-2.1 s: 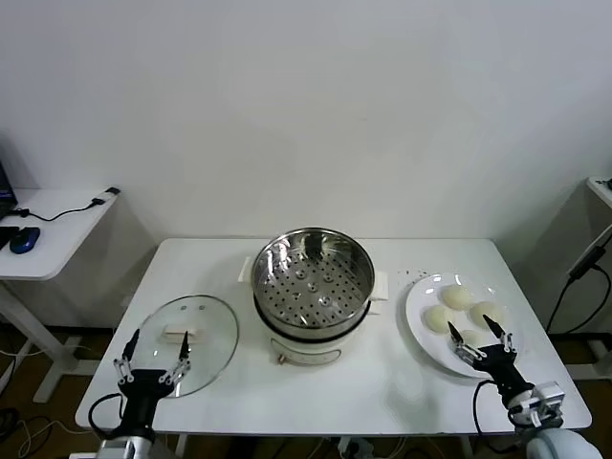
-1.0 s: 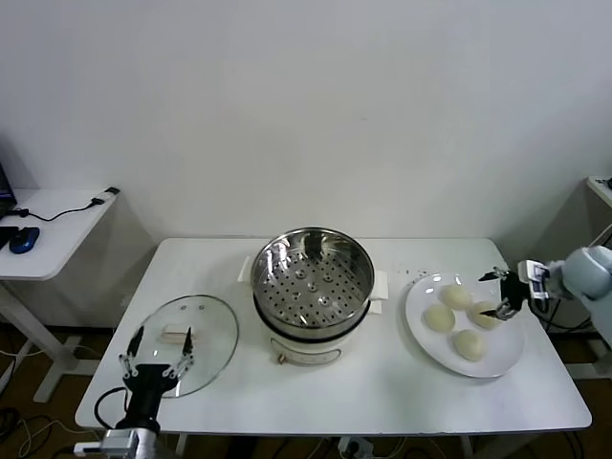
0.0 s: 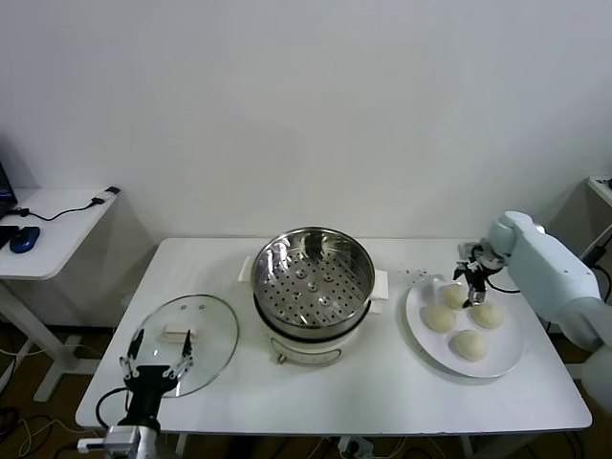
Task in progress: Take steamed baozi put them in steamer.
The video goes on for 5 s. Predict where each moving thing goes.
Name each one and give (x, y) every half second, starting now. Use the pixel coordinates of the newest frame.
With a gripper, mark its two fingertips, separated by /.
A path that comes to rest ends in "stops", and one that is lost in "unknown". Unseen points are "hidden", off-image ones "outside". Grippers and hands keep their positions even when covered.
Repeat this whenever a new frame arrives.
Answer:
white steamed baozi: (456, 296) (455, 293) (454, 289) (438, 245) (376, 213) (330, 229) (312, 259) stops
robot's left gripper: (141, 330)/(186, 330) (139, 334)/(184, 334) (140, 335)/(185, 335) (139, 339)/(184, 339) (139, 346)/(184, 346) (140, 351)/(185, 352) (139, 357)/(184, 358) stops
robot's right gripper: (458, 279)/(465, 307) (457, 285)/(463, 309) (456, 287)/(461, 305) (442, 234)/(453, 252) (362, 195)/(384, 206) (301, 232)/(324, 236) (302, 256)/(324, 258) (298, 258)/(329, 261) (305, 236)/(338, 245) (377, 217)/(393, 248) (438, 274)/(447, 305)

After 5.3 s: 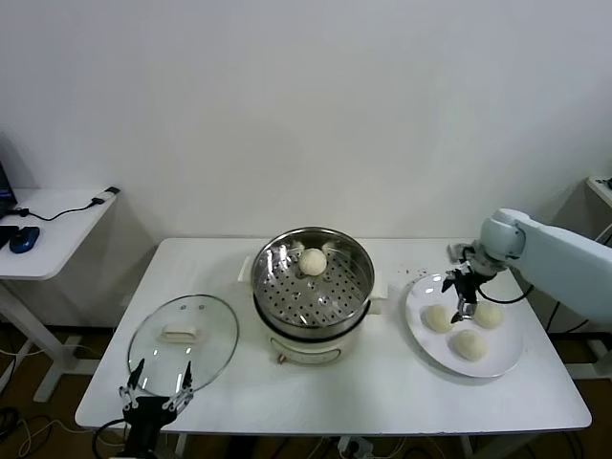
white steamed baozi: (439, 318) (439, 318) (439, 317) (435, 301) (418, 278) (362, 270) (307, 262) (293, 268) (291, 277) (288, 287) (288, 287)
robot's left gripper: (141, 361)/(186, 362) (146, 361)/(191, 363) (147, 362)/(191, 364) (146, 364)/(190, 366) (149, 362)/(193, 365) (149, 365)/(194, 368) (146, 365)/(192, 368) (149, 363)/(194, 366) stops
robot's right gripper: (447, 292)/(454, 323) (443, 301)/(446, 331) (441, 305)/(444, 331) (442, 306)/(443, 327) (423, 253)/(425, 273) (358, 211)/(360, 233) (304, 243)/(305, 265) (290, 272)/(292, 293) (290, 270)/(292, 300) (324, 243)/(330, 275) (424, 263)/(432, 298)

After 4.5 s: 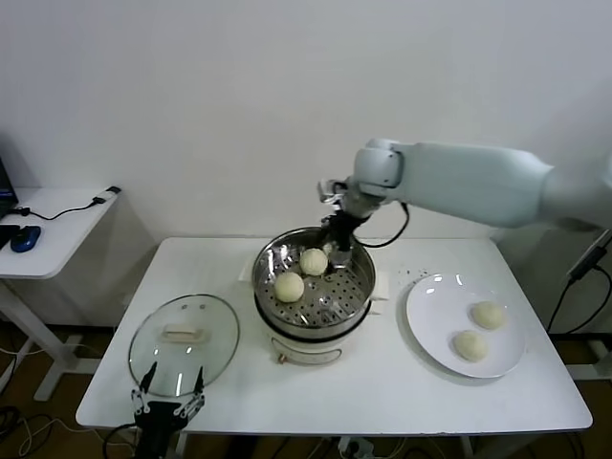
white steamed baozi: (470, 344) (470, 344) (470, 344) (470, 344) (467, 336) (461, 317) (455, 297) (388, 260) (337, 275) (322, 309) (318, 312)
robot's right gripper: (324, 243)/(330, 275) (424, 263)/(432, 298) (476, 317)/(486, 353) (480, 327)/(489, 361) (469, 330)/(478, 363) (469, 333)/(476, 356) (451, 290)/(464, 311) (379, 228)/(403, 241) (325, 272)/(351, 276) (309, 308)/(336, 307) (299, 313)/(337, 311)

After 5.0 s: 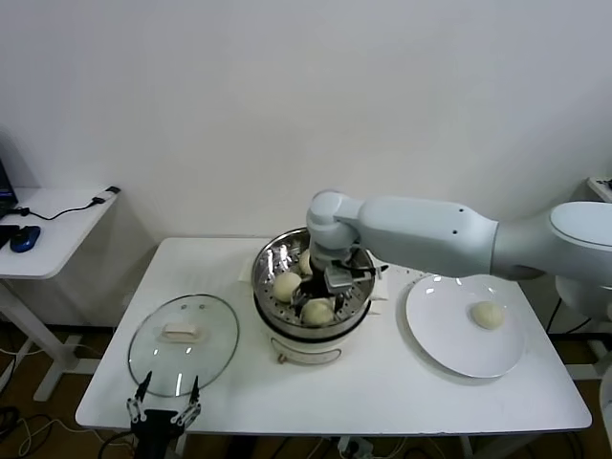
white steamed baozi: (487, 315) (487, 315) (487, 315) (487, 315) (487, 315) (487, 315) (487, 314) (485, 302) (435, 231) (368, 225) (343, 259)
robot's left gripper: (150, 372)/(195, 376) (152, 374)/(197, 377) (151, 369)/(196, 373) (153, 372)/(198, 377) (152, 374)/(197, 379) (152, 375)/(197, 380) (152, 375)/(196, 380) (152, 376)/(197, 381) (162, 372)/(206, 376) (179, 369)/(222, 376) (179, 371)/(222, 378)
robot's right gripper: (299, 313)/(337, 311) (322, 260)/(359, 268) (410, 230)/(429, 260) (482, 278)/(494, 311) (500, 294)/(510, 325) (489, 299)/(497, 329) (488, 304)/(494, 327) (487, 295)/(493, 316) (440, 226)/(444, 247) (374, 215)/(377, 236) (349, 249)/(352, 270)

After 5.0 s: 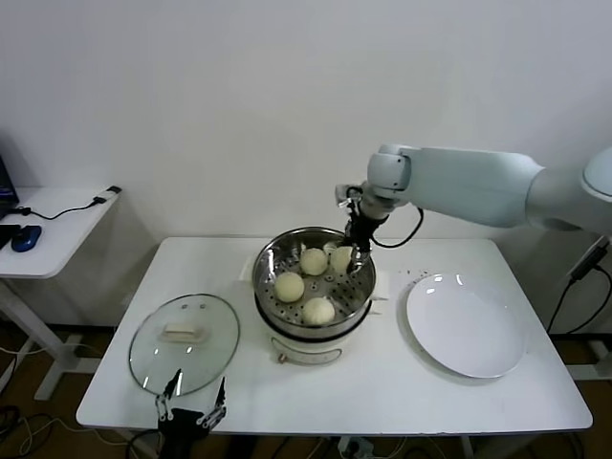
white steamed baozi: (343, 259) (340, 281) stops
glass lid with white handle: (184, 345) (184, 345) (184, 345) (184, 345) (184, 345) (184, 345) (184, 345) (184, 345) (181, 343) (175, 337) (169, 331)
robot's left gripper: (179, 371)/(222, 378) (178, 372)/(221, 379) (178, 371)/(220, 378) (176, 369)/(218, 376) (167, 354)/(210, 361) (155, 330)/(200, 340) (159, 313)/(184, 338) (177, 314)/(179, 339) (178, 307)/(178, 330) (180, 298)/(183, 317) (179, 302)/(180, 308)
robot's right gripper: (349, 249)/(352, 270) (345, 271)/(349, 293) (344, 266)/(348, 296) (345, 231)/(347, 263) (356, 195)/(345, 228) (388, 191)/(363, 218) (443, 229)/(411, 244) (472, 263)/(437, 274) (487, 277)/(451, 286) (494, 283)/(458, 291) (500, 283)/(463, 291)

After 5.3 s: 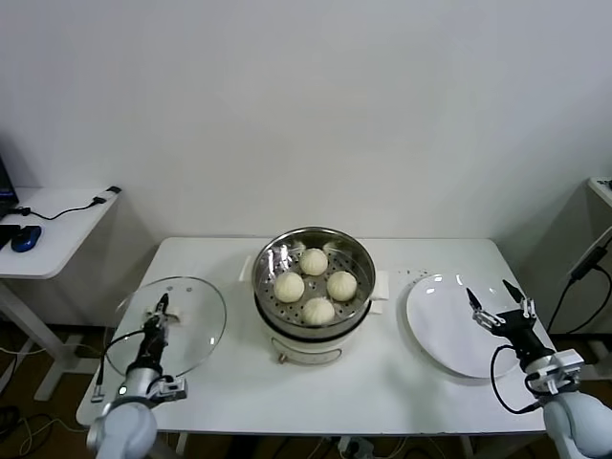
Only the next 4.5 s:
glass lid with white handle: (165, 328) (171, 298) (192, 271) (266, 261) (307, 269) (309, 272) (312, 275) stops
robot's left gripper: (168, 298)/(168, 300) (142, 267)/(143, 269) (176, 233)/(177, 236) (258, 220)/(258, 223) (301, 230)/(301, 233) (308, 234)/(309, 237) (308, 239)/(308, 241) (308, 241)/(308, 244) (308, 236)/(310, 255) (279, 239)/(288, 268)
robot's right gripper: (505, 281)/(468, 288) (507, 276)/(470, 284) (506, 270)/(469, 278) (517, 272)/(480, 279) (527, 275)/(489, 281) (531, 275)/(493, 282) (531, 276)/(493, 282) (532, 277)/(494, 283) stops

